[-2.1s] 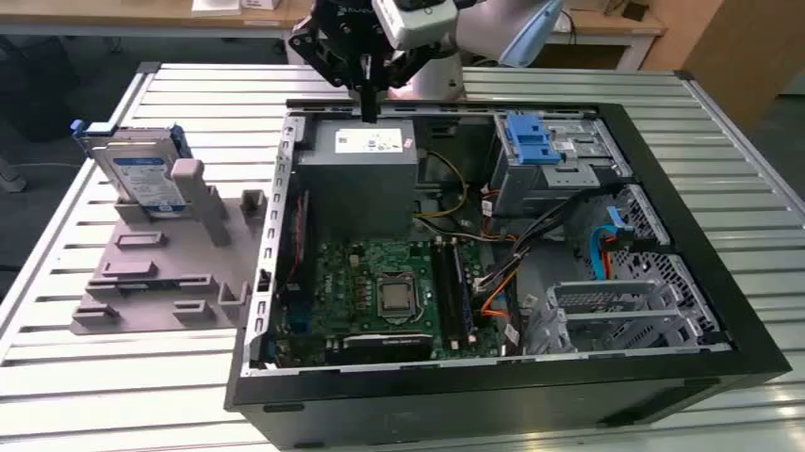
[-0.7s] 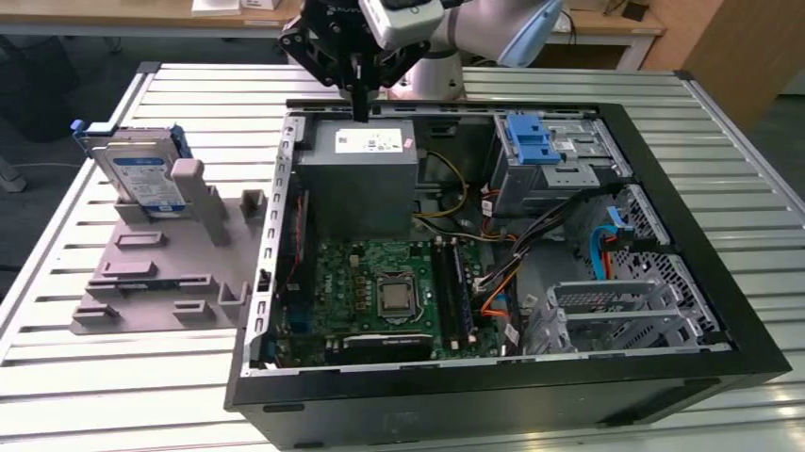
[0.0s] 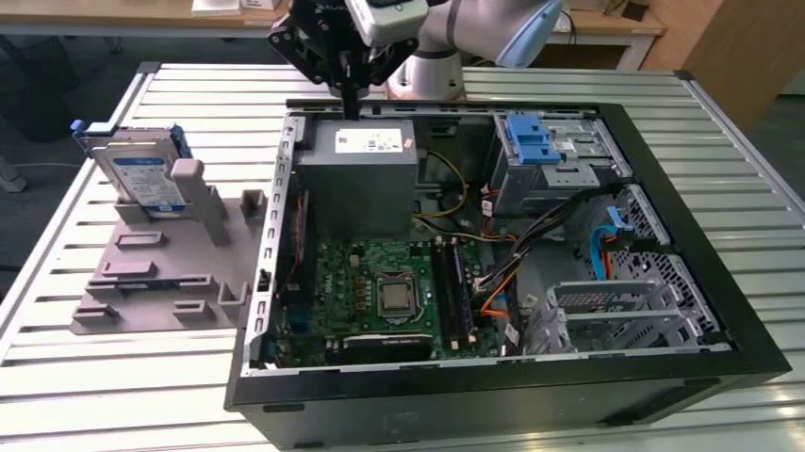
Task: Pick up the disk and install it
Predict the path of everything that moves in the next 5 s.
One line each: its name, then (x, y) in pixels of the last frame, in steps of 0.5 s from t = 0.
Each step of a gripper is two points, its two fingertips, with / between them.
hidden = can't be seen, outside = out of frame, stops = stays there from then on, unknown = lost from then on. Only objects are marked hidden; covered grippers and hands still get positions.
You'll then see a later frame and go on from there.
gripper: (356, 116)/(356, 116) (350, 116)/(349, 116) (343, 116)/(343, 116) (337, 116)/(336, 116) (333, 116)/(332, 116) (329, 116)/(329, 116) (327, 116)/(326, 116) (325, 116)/(324, 116) (322, 116)/(321, 116) stops

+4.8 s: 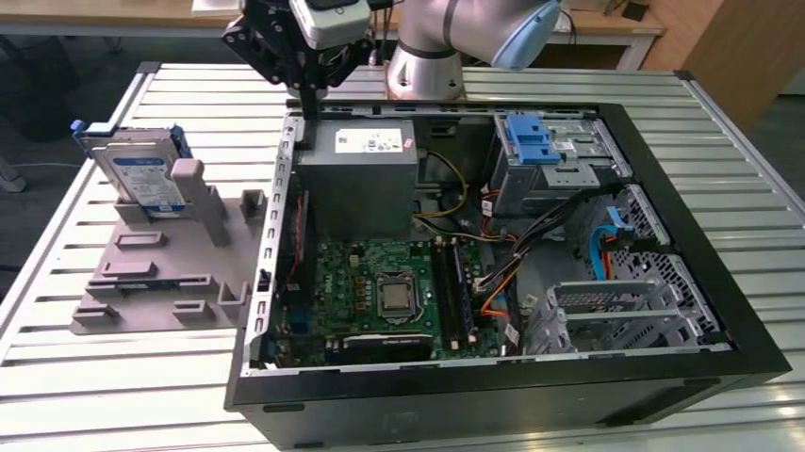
gripper: (318, 117)/(317, 117) (314, 117)/(314, 117) (311, 118)/(311, 118) (309, 118)/(309, 118) (307, 118)/(306, 118) (304, 118)/(303, 118) (295, 119)/(294, 118) (285, 119)/(284, 119) (277, 120)/(276, 119) (267, 120)/(267, 120) (260, 120)/(259, 120)

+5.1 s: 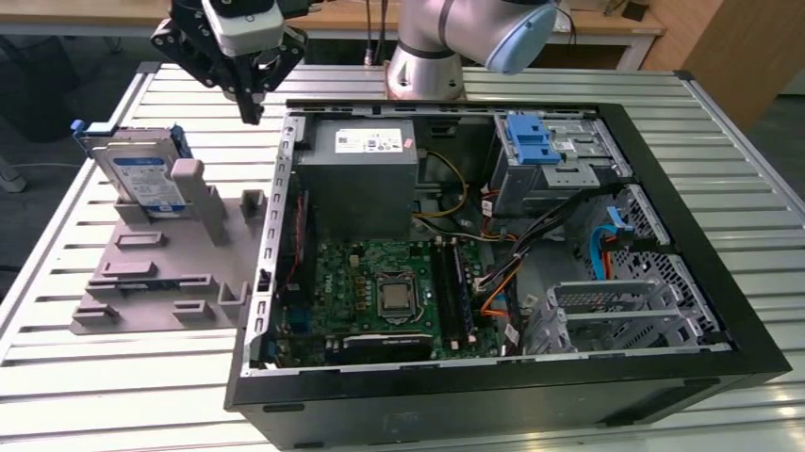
gripper: (258, 120)/(257, 120) (248, 120)/(247, 120) (241, 119)/(240, 119) (234, 118)/(233, 118) (226, 117)/(225, 117) (217, 117)/(217, 117) (208, 116)/(208, 116) (198, 115)/(197, 115) (189, 114)/(188, 114) (181, 114)/(180, 114) (173, 114)/(172, 114)

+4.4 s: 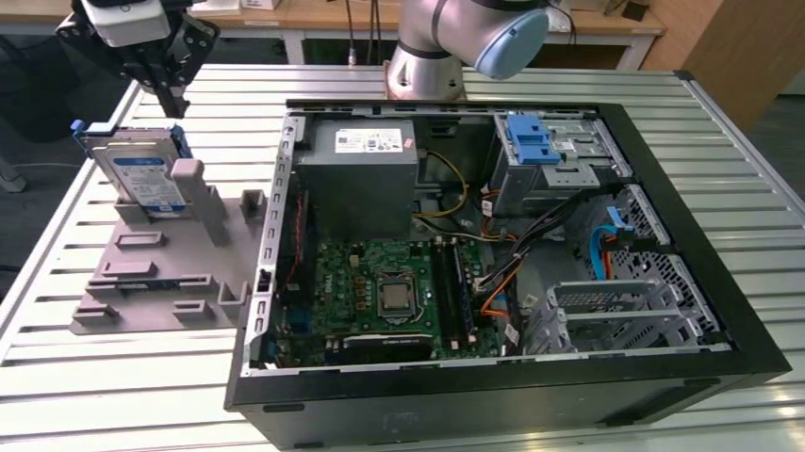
gripper: (182, 114)/(182, 114) (175, 114)/(174, 114) (167, 113)/(167, 113) (161, 110)/(160, 110) (154, 108)/(153, 108) (147, 107)/(146, 106) (140, 106)/(139, 105) (134, 105)/(133, 105) (129, 104)/(128, 104) (125, 103)/(124, 103) (121, 102)/(121, 102)

